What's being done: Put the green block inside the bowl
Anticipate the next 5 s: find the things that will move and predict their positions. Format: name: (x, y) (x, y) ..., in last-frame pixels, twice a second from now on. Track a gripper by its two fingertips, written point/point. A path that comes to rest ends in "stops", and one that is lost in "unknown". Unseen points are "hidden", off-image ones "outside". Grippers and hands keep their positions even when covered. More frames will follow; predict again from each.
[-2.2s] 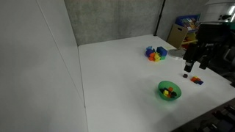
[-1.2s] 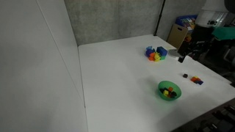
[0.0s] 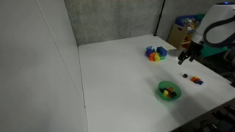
gripper: (190, 61)/(180, 64) (191, 65)/(181, 68) (190, 66)/(180, 68) (190, 67)/(181, 69) (191, 68)/(183, 71) (189, 69)/(183, 73) (185, 70)/(180, 74) (185, 72)/(181, 76) (188, 73)/(183, 78) (185, 75)/(183, 78) (184, 75)/(183, 76)

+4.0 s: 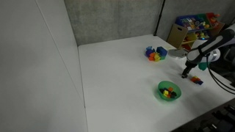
small dark green block: (185, 76) (185, 76) (185, 76) (183, 73) (181, 68) (179, 74) (177, 81) (175, 87) (174, 90) (173, 93) (172, 94)
gripper: (188, 73)/(183, 78) (185, 75)/(183, 78) (184, 75)/(183, 76) (182, 72)/(181, 74) (180, 67)/(178, 68) (178, 68)/(176, 70) (178, 78)/(176, 80) (173, 85)/(171, 87) (171, 87)/(167, 90) (175, 82)/(168, 88) (186, 72)/(177, 76)

